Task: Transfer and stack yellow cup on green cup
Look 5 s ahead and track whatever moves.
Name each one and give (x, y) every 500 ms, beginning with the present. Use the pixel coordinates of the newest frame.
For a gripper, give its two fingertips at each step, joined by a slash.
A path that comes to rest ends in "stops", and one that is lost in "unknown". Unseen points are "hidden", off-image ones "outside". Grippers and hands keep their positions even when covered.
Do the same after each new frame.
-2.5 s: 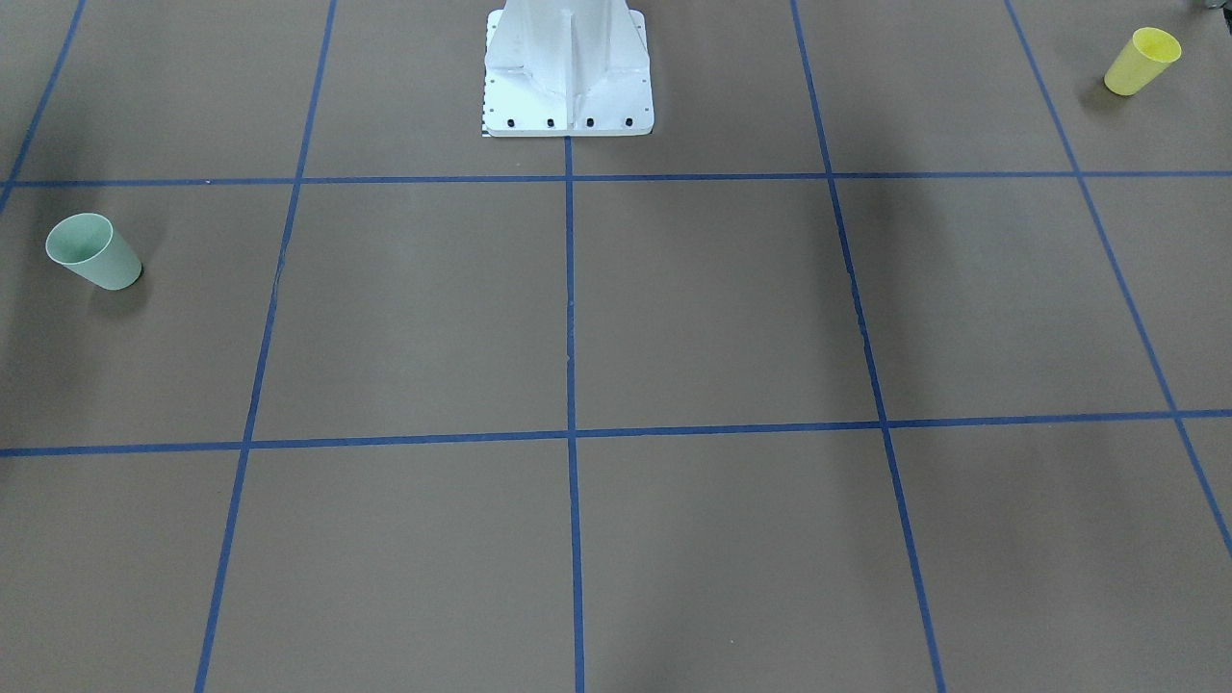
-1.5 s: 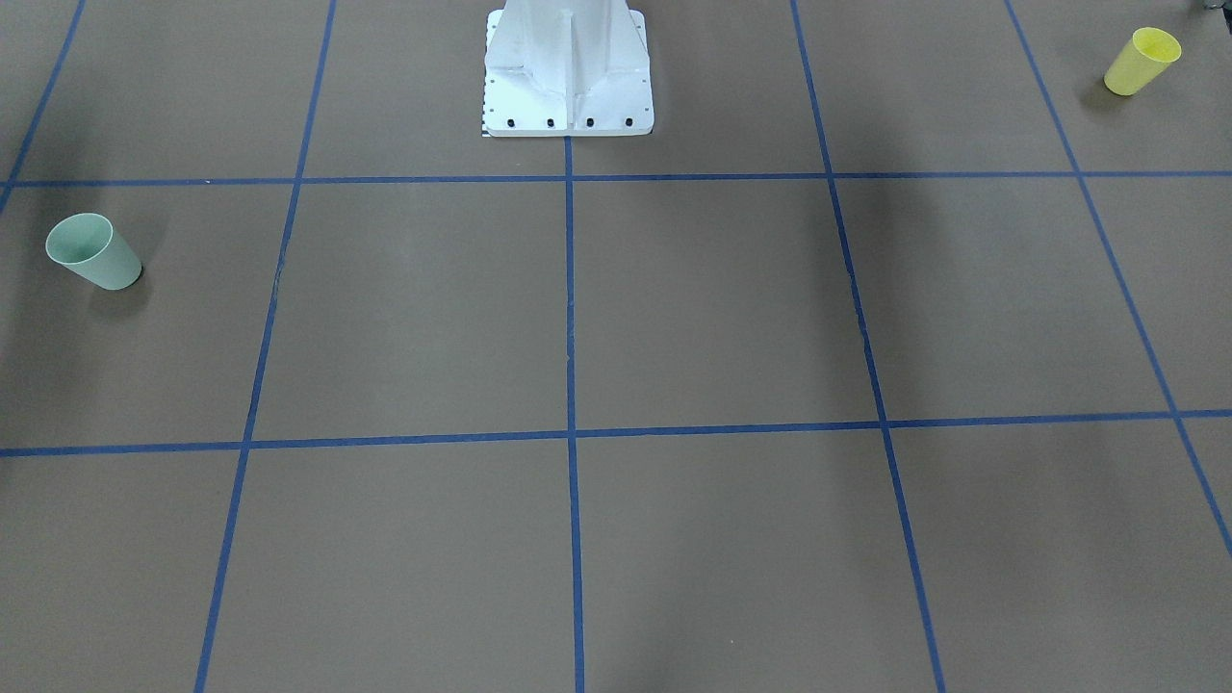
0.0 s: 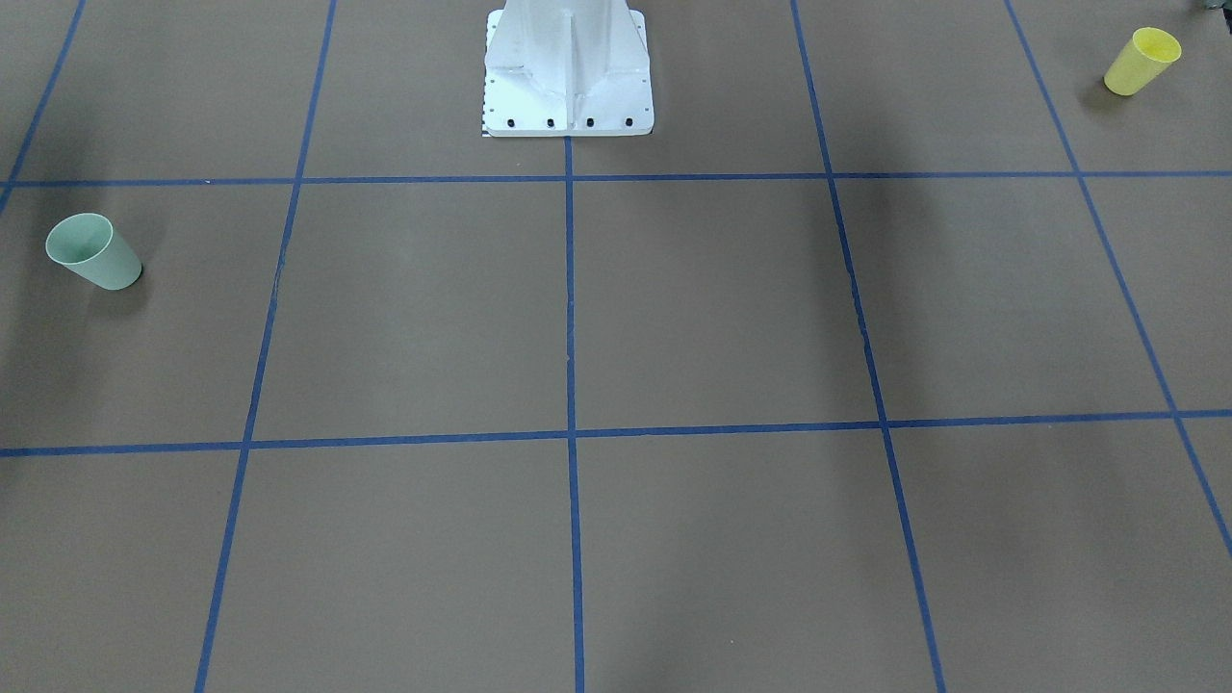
robot's left gripper: outside outside outside outside (1215, 209)/(1186, 248) (1172, 213)/(1149, 261) (1157, 178)/(1148, 232) (1150, 129)/(1160, 184) (1125, 97)/(1151, 144) (1108, 79)/(1139, 121) (1115, 79)/(1148, 117)

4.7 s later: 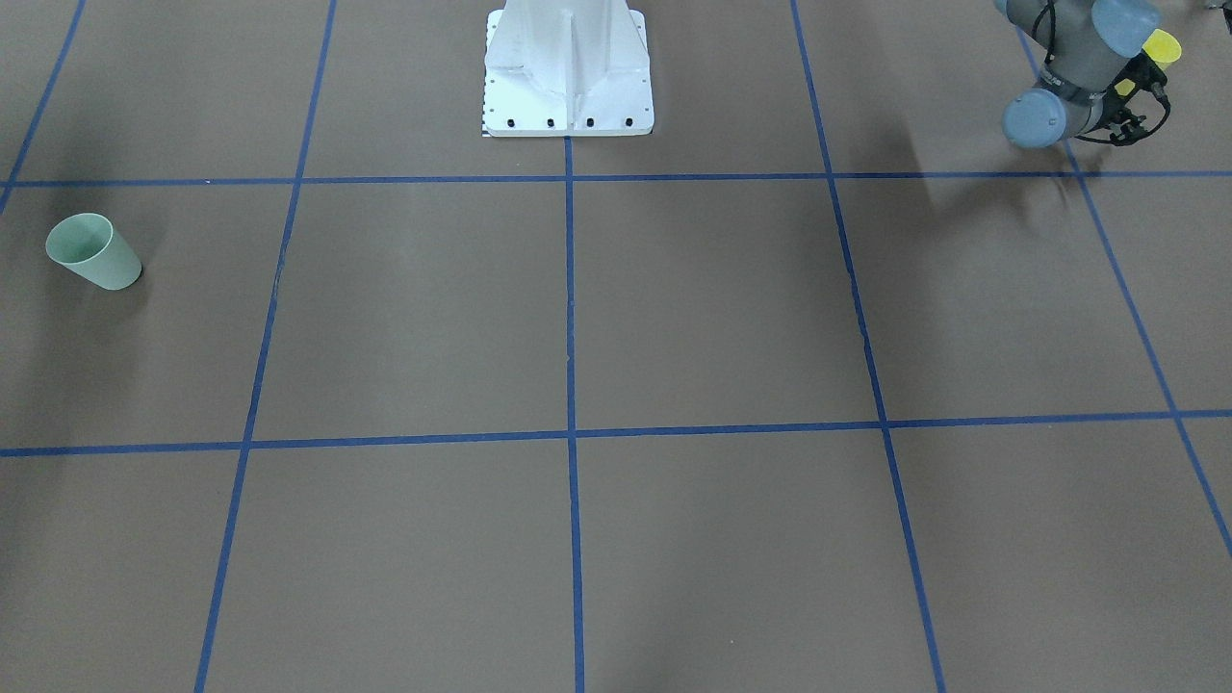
yellow cup: (1142, 62) (1142, 62) (1142, 62) (1142, 62) (1142, 62) (1143, 60) (1147, 59) (1150, 57) (1173, 43) (1210, 21) hidden
robot's left gripper: (1108, 79)/(1140, 119) (1119, 76)/(1153, 114) (1113, 65)/(1149, 102) (1110, 57)/(1145, 93) (1114, 53)/(1149, 89) (1113, 52)/(1148, 87) (1120, 52)/(1154, 88) (1119, 53)/(1150, 84) (1160, 40)/(1186, 66) (1207, 16)/(1229, 47) outside

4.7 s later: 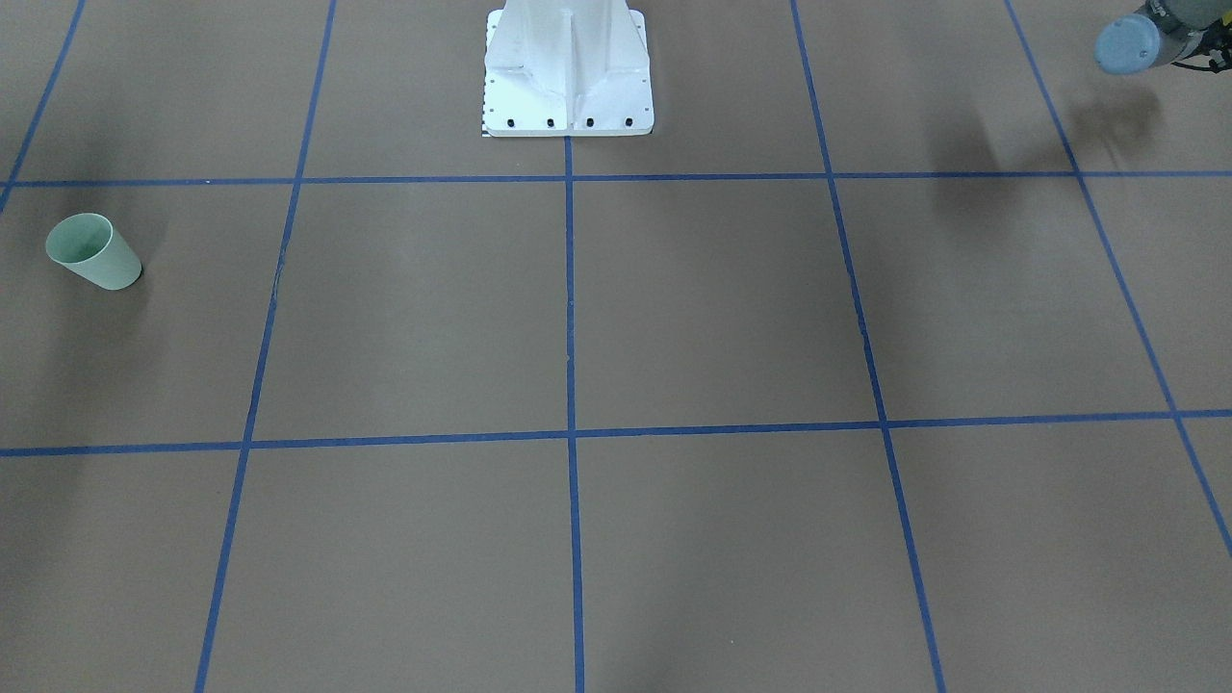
yellow cup: (1222, 13) hidden hidden hidden hidden (1230, 123) (1223, 171) (1213, 231) (1179, 295) (1088, 366) (981, 411)
robot's left gripper: (1221, 8)/outside outside outside outside outside outside outside/(1225, 202) outside/(1220, 269) (1177, 311)/(1142, 347) (1067, 398)/(1022, 422) (987, 437)/(936, 452)

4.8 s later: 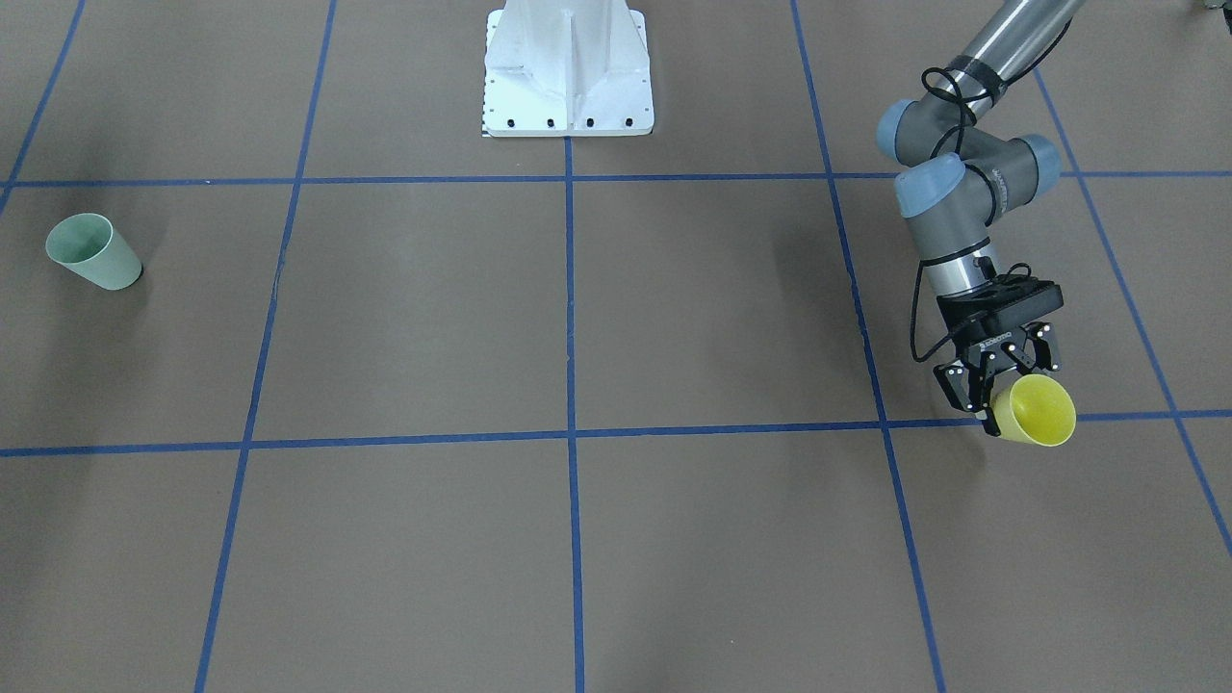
yellow cup: (1032, 410) (898, 413) (766, 413) (662, 379) (570, 348) (545, 333) (524, 320) (519, 313) (516, 308) stops
robot's left gripper: (1019, 425)/(971, 442) (921, 447)/(868, 457) (781, 431)/(727, 431) (653, 399)/(598, 389) (583, 372)/(534, 348) (549, 359)/(505, 328) (542, 351)/(501, 319) (537, 342)/(497, 311) stops
robot's right gripper: outside outside outside (90, 314)/(2, 343) (216, 325)/(134, 365) (336, 309)/(260, 348) (446, 295)/(371, 325) (487, 316)/(411, 343) (504, 328)/(434, 352) (506, 318)/(457, 335) (506, 311)/(465, 326)

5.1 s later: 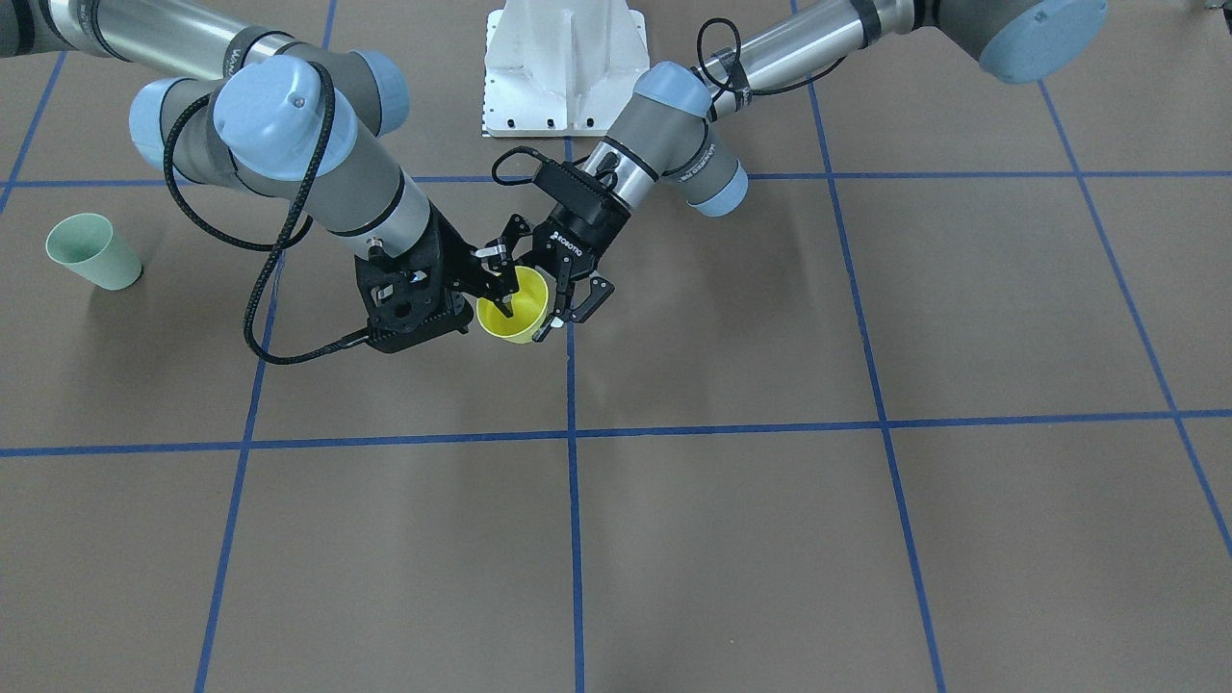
yellow cup: (514, 304) (516, 302) (519, 300) (514, 297) (475, 301) (353, 314) (221, 286) (111, 246) (36, 218) stops
robot's left gripper: (532, 337)/(492, 305) (533, 337)/(492, 305) (532, 336)/(491, 303) (539, 334)/(484, 289) (537, 322)/(481, 275) (570, 326)/(513, 281) (667, 382)/(602, 345) (764, 435)/(699, 413) (914, 489)/(840, 473) (949, 494)/(873, 480) (949, 494)/(873, 480)
robot's right gripper: (506, 311)/(465, 325) (501, 310)/(472, 321) (493, 313)/(482, 317) (489, 310)/(487, 311) (444, 314)/(441, 315) (306, 322)/(303, 323) (96, 277)/(94, 277) (10, 225)/(7, 225) outside (2, 212)/outside (13, 210)/(11, 210)

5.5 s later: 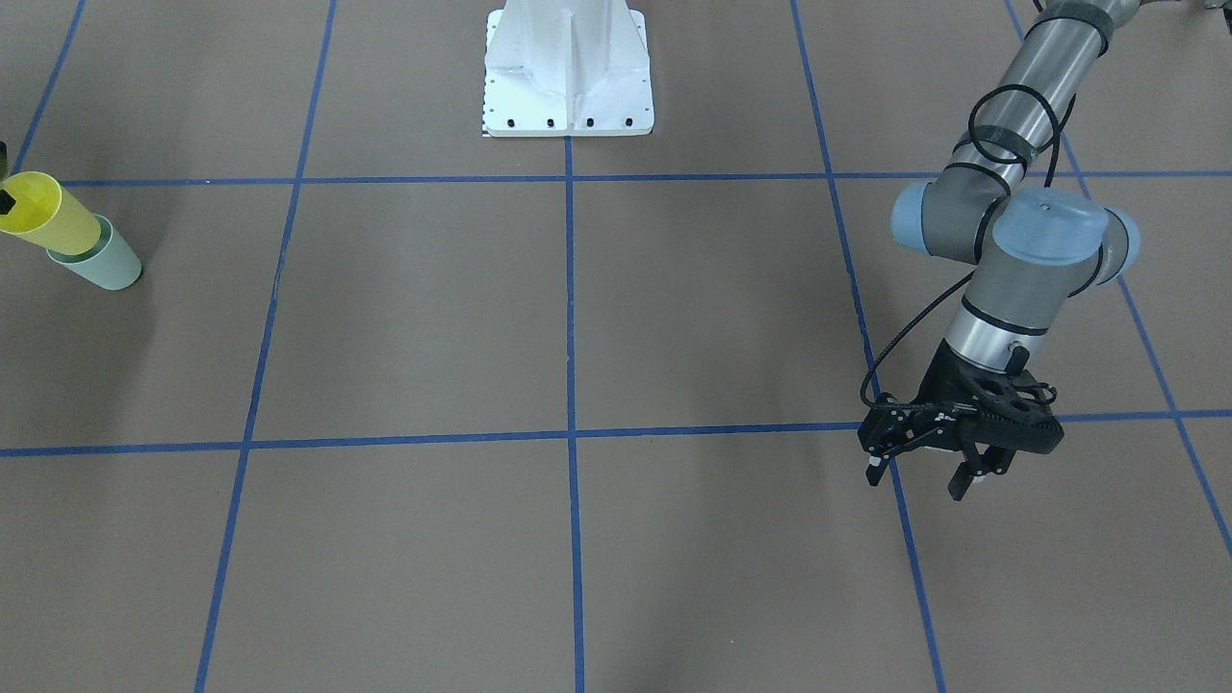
yellow cup: (48, 214) (49, 216) (58, 223) (82, 240) stops
robot's left gripper: (948, 494)/(872, 480) (947, 494)/(871, 480) (948, 494)/(872, 480) (948, 494)/(872, 480) (973, 498)/(896, 486) (1097, 509)/(1009, 496) (1209, 435)/(1131, 419) outside/(1175, 337) outside outside outside
robot's right gripper: (16, 207)/(14, 206) (18, 207)/(15, 207) (22, 212)/(20, 212) (37, 214)/(15, 212) (54, 218)/outside (61, 273)/outside (42, 302)/outside outside outside outside outside

